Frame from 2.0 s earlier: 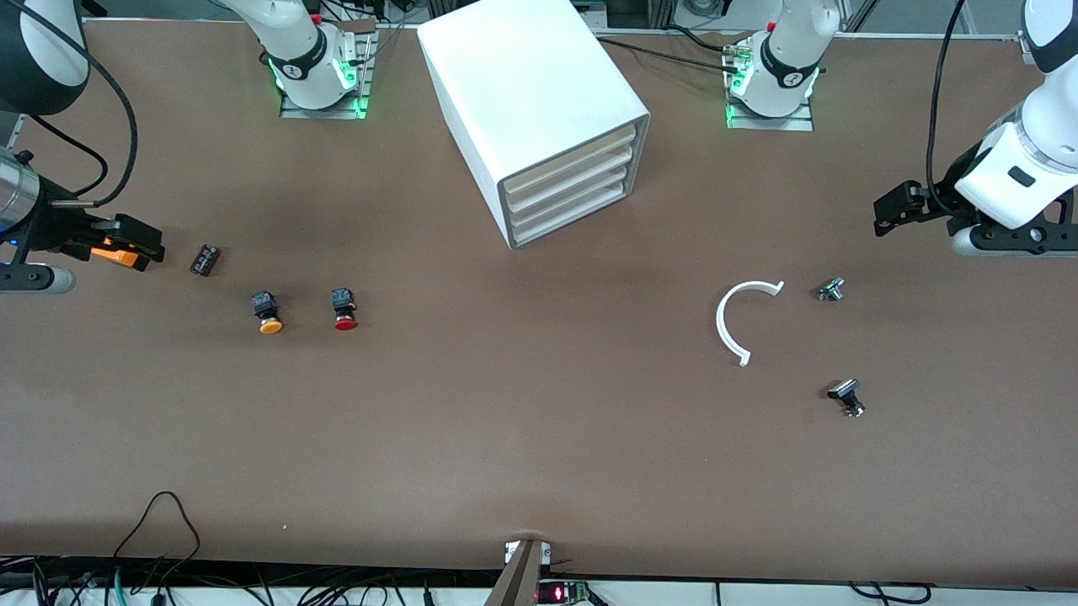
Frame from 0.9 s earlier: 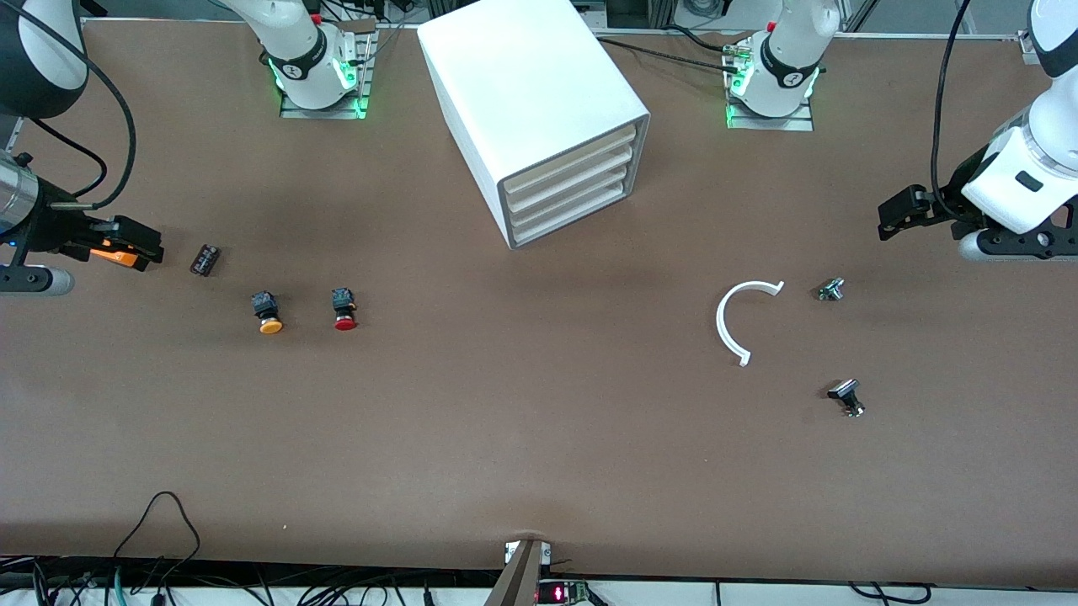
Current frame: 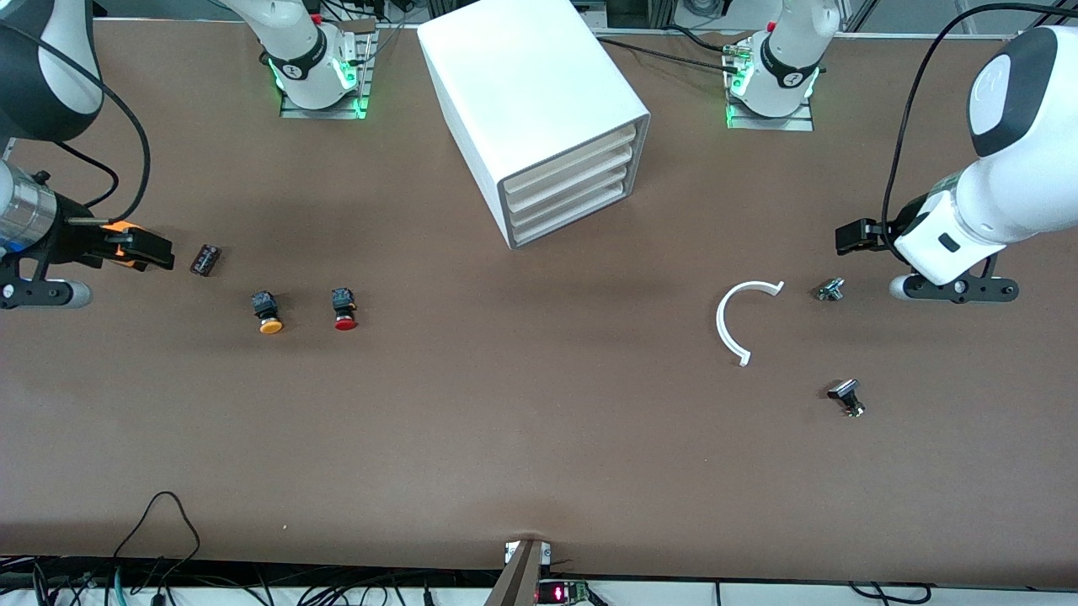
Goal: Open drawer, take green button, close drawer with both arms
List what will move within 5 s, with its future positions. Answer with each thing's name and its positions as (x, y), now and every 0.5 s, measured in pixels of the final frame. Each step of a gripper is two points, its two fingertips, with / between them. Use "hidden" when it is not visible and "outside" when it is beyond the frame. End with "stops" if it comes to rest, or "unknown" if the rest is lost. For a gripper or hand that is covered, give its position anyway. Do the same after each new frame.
white bottom drawer: (544, 170) (544, 170) (544, 170) (544, 170) (544, 170) (544, 170) (544, 170) (544, 170) (571, 204) (596, 241) (596, 241)
green push button: hidden hidden hidden hidden hidden hidden hidden hidden (571, 216) (596, 253) (596, 253)
robot's left gripper: (841, 248)/(901, 250) (771, 250)/(814, 256) (702, 230)/(725, 240) (638, 211)/(656, 225) (602, 194)/(619, 209) (591, 186)/(604, 197) (586, 182)/(597, 191) (583, 181)/(586, 184) (616, 234)/(619, 236) (644, 273)/(649, 277) (676, 295)/(694, 311)
robot's right gripper: (104, 261)/(169, 263) (171, 279)/(232, 275) (192, 283)/(253, 273) (237, 283)/(291, 267) (250, 294)/(301, 265) (299, 296)/(344, 255) (308, 297)/(351, 253) (325, 298)/(367, 253) (324, 305)/(367, 260) (409, 309)/(441, 261) (506, 281)/(523, 233)

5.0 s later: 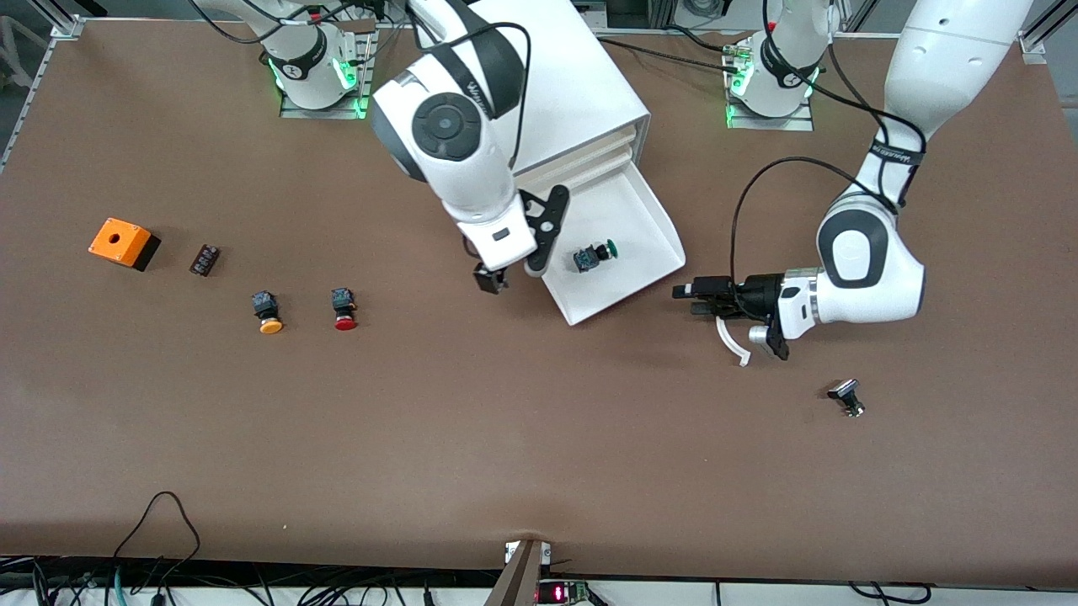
robot's left gripper: (674, 294)/(691, 310) (789, 319)/(828, 352) (910, 264)/(965, 303) (951, 246)/(1021, 269) (926, 245)/(998, 248) (931, 226)/(1001, 225) (932, 225)/(1001, 225) stops
robot's right gripper: (502, 283)/(520, 235) (538, 262)/(549, 213) (560, 261)/(562, 213) (580, 253)/(573, 208) (587, 261)/(579, 219) (589, 269)/(581, 227) (589, 276)/(580, 234) (589, 275)/(581, 237) (588, 276)/(580, 245) (589, 269)/(585, 252) (600, 254)/(598, 235)

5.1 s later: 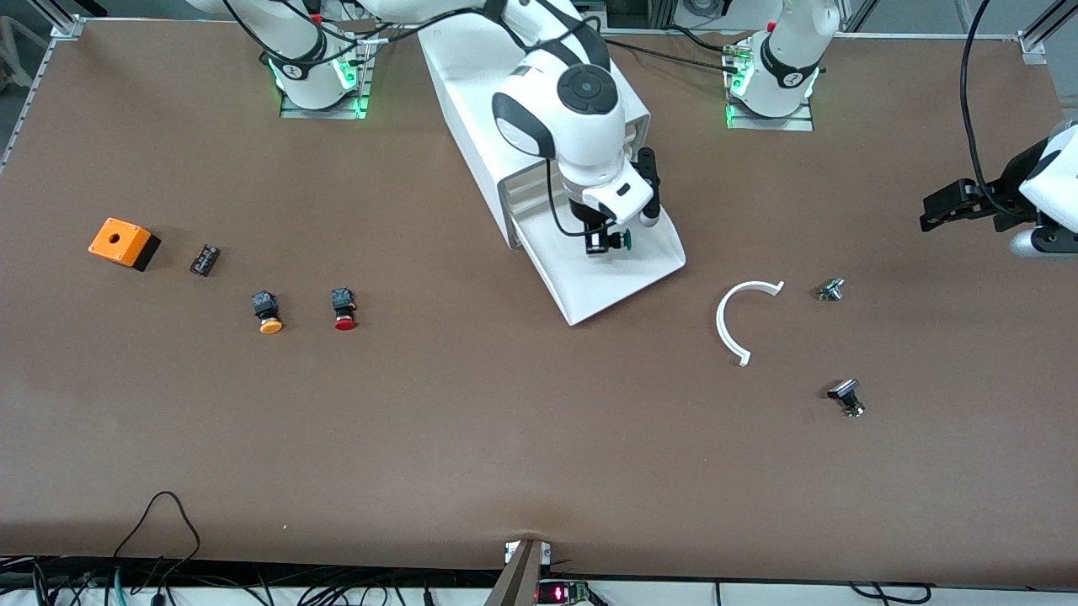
white bottom drawer: (596, 241) (596, 241) (596, 241) (596, 241) (596, 241) (596, 241) (596, 241) (596, 241) (596, 241) (580, 218) (554, 182)
green push button: (610, 241) (546, 296) (445, 344) (365, 368) (327, 369) (319, 368) stops
robot's left gripper: (924, 225)/(992, 225) (924, 225)/(992, 225) (920, 224)/(988, 225) (909, 235)/(975, 237) (858, 265)/(916, 269) (792, 319)/(841, 311) (703, 342)/(747, 325) (662, 338)/(703, 322) (646, 324)/(686, 309) (613, 288)/(652, 278) (583, 231)/(624, 226)
robot's right gripper: (594, 255)/(594, 236) (522, 306)/(532, 285) (424, 337)/(441, 322) (349, 361)/(368, 349) (305, 368)/(321, 354) (299, 375)/(319, 353) (293, 382)/(331, 344) (331, 333)/(377, 304) (325, 286)/(381, 277) (160, 300)/(224, 306) (92, 258)/(157, 268)

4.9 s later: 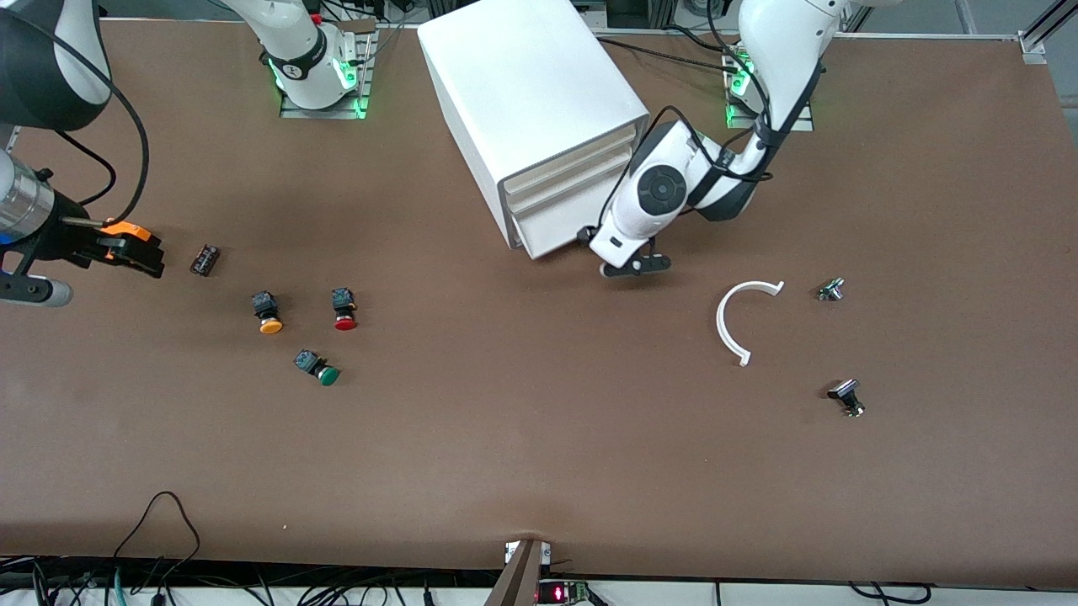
robot's left gripper: (589, 243)/(630, 237) (574, 210)/(615, 208) (612, 267)/(654, 257) (713, 309)/(760, 300) (849, 238)/(913, 237) (883, 222)/(953, 226) stops
robot's right gripper: (91, 263)/(156, 273) (77, 259)/(144, 261) (76, 259)/(142, 260) (81, 249)/(146, 251) (87, 246)/(152, 248) stops

